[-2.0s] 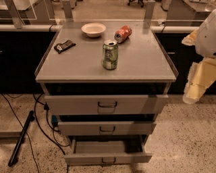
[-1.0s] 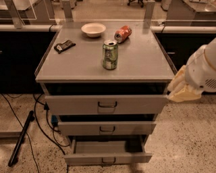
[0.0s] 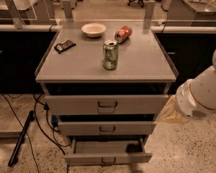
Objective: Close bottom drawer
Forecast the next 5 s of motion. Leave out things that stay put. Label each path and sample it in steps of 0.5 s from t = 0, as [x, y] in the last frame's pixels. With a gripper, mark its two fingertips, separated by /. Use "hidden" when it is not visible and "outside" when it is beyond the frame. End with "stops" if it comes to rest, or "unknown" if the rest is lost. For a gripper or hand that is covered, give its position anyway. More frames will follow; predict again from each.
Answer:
robot gripper with yellow fingers: [161, 120]/[160, 116] [148, 140]/[147, 136] [128, 164]/[126, 159] [125, 170]/[123, 166] [125, 172]/[123, 168] [131, 172]/[128, 171] [132, 172]/[130, 172] [133, 172]/[131, 172] [131, 172]/[129, 172] [130, 172]/[128, 172] [128, 172]/[127, 170]

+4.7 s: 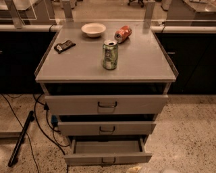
gray drawer with black handle: [108, 151] [108, 151] [108, 151] [108, 151] [108, 151] [108, 151] [108, 148] [108, 146] [108, 144] stops
robot gripper with yellow fingers: [129, 172]/[127, 171] [128, 171]/[127, 169] [127, 169]/[128, 166] [126, 168]/[127, 164] [124, 165]/[126, 162] [122, 162]/[124, 159] [119, 157]/[121, 154] [116, 153]/[118, 150] [114, 150]/[116, 147] [114, 150]/[115, 146] [116, 154]/[118, 150]

